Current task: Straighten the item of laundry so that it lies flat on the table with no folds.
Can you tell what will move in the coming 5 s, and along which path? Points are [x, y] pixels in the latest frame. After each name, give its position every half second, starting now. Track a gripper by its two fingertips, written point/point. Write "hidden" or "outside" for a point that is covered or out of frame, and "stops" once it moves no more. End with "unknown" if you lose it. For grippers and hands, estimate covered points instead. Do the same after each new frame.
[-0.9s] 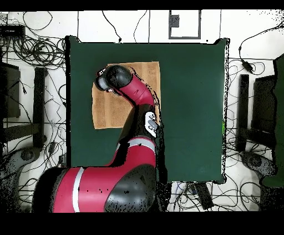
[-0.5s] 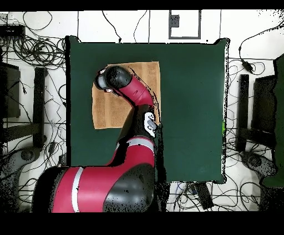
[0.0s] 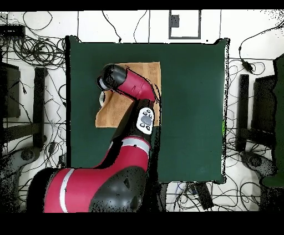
tan towel: [130, 95] [140, 95] [152, 96] [153, 95] [150, 92] [143, 84] [138, 78] stops
gripper: [112, 79]/[116, 86] [129, 76]/[133, 83] [144, 76]/[148, 83] [142, 74]/[146, 82] [134, 70]/[137, 77] [123, 57]/[126, 66] [120, 50]/[123, 59] [123, 56]/[126, 64] [138, 64]/[142, 74] [164, 55]/[167, 66] [194, 50]/[196, 63]

